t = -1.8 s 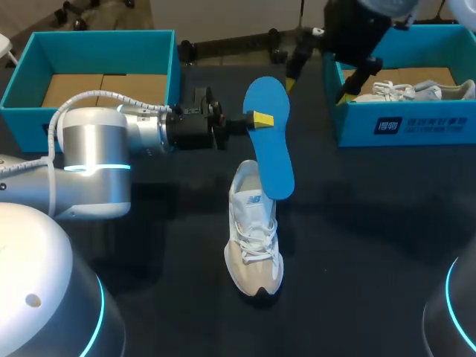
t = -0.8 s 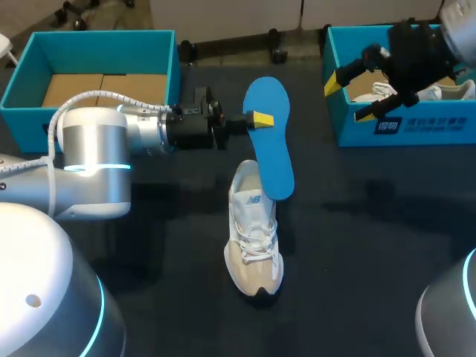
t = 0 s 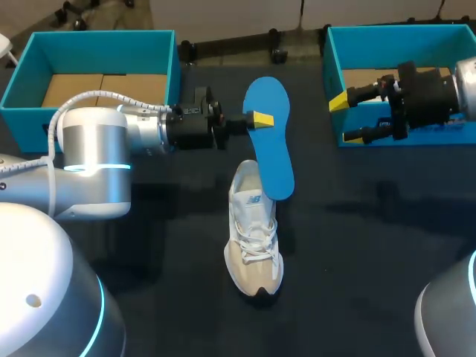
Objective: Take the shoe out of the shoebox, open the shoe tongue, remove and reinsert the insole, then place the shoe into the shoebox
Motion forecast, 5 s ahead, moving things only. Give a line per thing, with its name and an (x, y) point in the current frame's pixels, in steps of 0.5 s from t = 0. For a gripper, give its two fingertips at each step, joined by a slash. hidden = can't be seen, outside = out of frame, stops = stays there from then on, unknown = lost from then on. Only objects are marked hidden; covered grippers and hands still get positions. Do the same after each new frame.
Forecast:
blue and black insole: (269, 136) (269, 136) (269, 136) (266, 123) (262, 111) (258, 98) (254, 103) (251, 107) (249, 112) (250, 117) (255, 119)
robot's left gripper: (273, 122)/(273, 121) (273, 122)/(273, 121) (273, 122)/(273, 121) (273, 120)/(273, 119) (267, 109)/(267, 110) (264, 103)/(263, 105) (257, 100)/(257, 103) (257, 103)/(257, 106) (253, 111)/(253, 114) (254, 112)/(253, 114) (258, 116)/(258, 117)

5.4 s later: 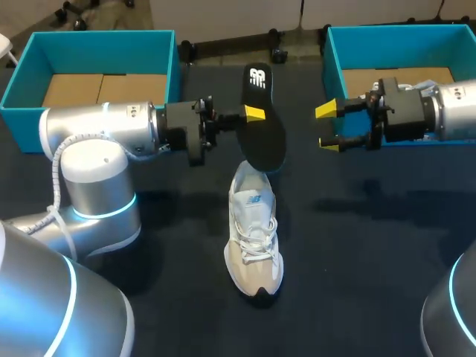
blue and black insole: (262, 120) (274, 120) (277, 121) (279, 123) (280, 124) (281, 125) (286, 125) (288, 125) (289, 125) (290, 125) (293, 125)
robot's left gripper: (264, 116)/(264, 118) (276, 114)/(276, 116) (287, 113)/(287, 115) (285, 117)/(284, 119) (280, 121)/(280, 122) (282, 120)/(282, 122) (289, 120)/(289, 122) (288, 120)/(288, 122) (290, 120)/(290, 122) (291, 119)/(291, 121) (288, 112)/(286, 127)
robot's right gripper: (316, 116)/(320, 142) (303, 121)/(306, 136) (300, 123)/(301, 134) (311, 118)/(313, 131) (308, 113)/(310, 138) (293, 116)/(297, 141) (286, 121)/(289, 139) (285, 126)/(287, 136) (283, 131)/(284, 137) (285, 135)/(285, 136) (288, 134)/(288, 135)

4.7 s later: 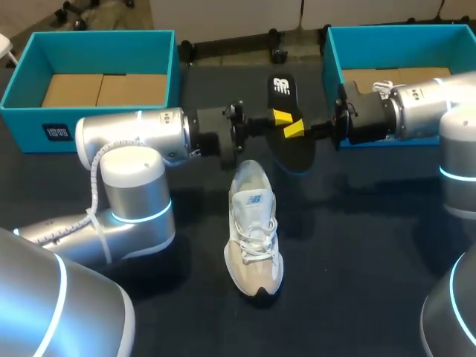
blue and black insole: (290, 125) (295, 126) (299, 120) (299, 111) (298, 106) (297, 104) (297, 104) (291, 94) (288, 91) (281, 97) (273, 105)
robot's left gripper: (291, 119)/(291, 121) (280, 104)/(276, 129) (258, 102)/(253, 140) (239, 113)/(230, 154) (235, 121)/(225, 161) (235, 121)/(225, 161) (235, 121)/(225, 162) (227, 133)/(216, 172) (222, 148)/(211, 185) (221, 159)/(210, 195) (220, 168)/(212, 203)
robot's right gripper: (285, 135)/(285, 137) (291, 134)/(291, 135) (296, 129)/(296, 130) (296, 124)/(296, 125) (293, 122)/(293, 122) (293, 123)/(293, 123) (294, 123)/(294, 123) (287, 115)/(287, 116) (284, 116)/(284, 116) (276, 121)/(277, 120) (269, 130)/(270, 130)

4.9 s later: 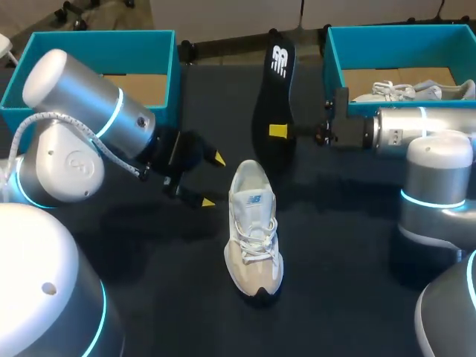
blue and black insole: (274, 103) (267, 110) (257, 119) (254, 125) (253, 128) (252, 135) (252, 141) (251, 150) (251, 161) stops
robot's left gripper: (221, 167)/(212, 202) (226, 167)/(219, 201) (229, 166)/(223, 200) (231, 165)/(225, 198) (231, 167)/(225, 201) (230, 164)/(224, 198) stops
robot's right gripper: (270, 130)/(270, 130) (267, 131)/(267, 131) (252, 140)/(252, 140) (248, 146)/(248, 146) (248, 150)/(248, 149) (247, 157)/(247, 157) (246, 163)/(246, 163) (248, 172)/(248, 172) (248, 186)/(248, 186) (248, 195)/(248, 195) (243, 189)/(245, 187)

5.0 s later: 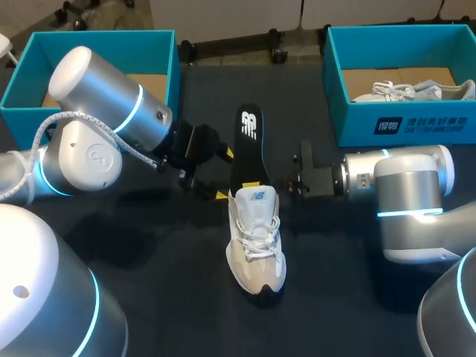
blue and black insole: (251, 164) (251, 164) (252, 164) (252, 174) (253, 185) (253, 191) (252, 196) stops
robot's left gripper: (232, 163)/(224, 196) (233, 164)/(225, 198) (234, 164)/(226, 198) (234, 167)/(226, 201) (231, 170)/(222, 203) (230, 168)/(221, 201) (229, 167)/(219, 199) (229, 168)/(219, 200) (229, 168)/(219, 201) stops
robot's right gripper: (243, 189)/(245, 187) (243, 183)/(245, 180) (245, 175)/(246, 174) (247, 191)/(248, 191) (244, 193)/(245, 192) (241, 177)/(242, 175) (240, 181)/(240, 181) (238, 190)/(238, 189) (237, 182)/(239, 179) (241, 180)/(243, 178) (247, 180)/(249, 178)

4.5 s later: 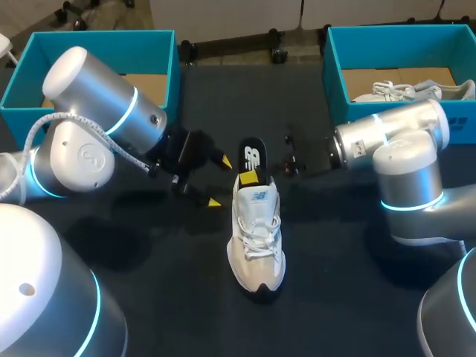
blue and black insole: (254, 196) (254, 200) (253, 203) (252, 207) (253, 210) (254, 210) (254, 214) (254, 220) (254, 219) (255, 228) (256, 228)
robot's right gripper: (241, 180)/(243, 178) (247, 180)/(249, 178) (246, 177)/(246, 177) (246, 189)/(246, 189) (246, 191)/(248, 191) (246, 182)/(248, 181) (248, 193)/(248, 192) (246, 195)/(248, 194) (245, 183)/(248, 181) (247, 193)/(247, 193) (243, 191)/(246, 190)

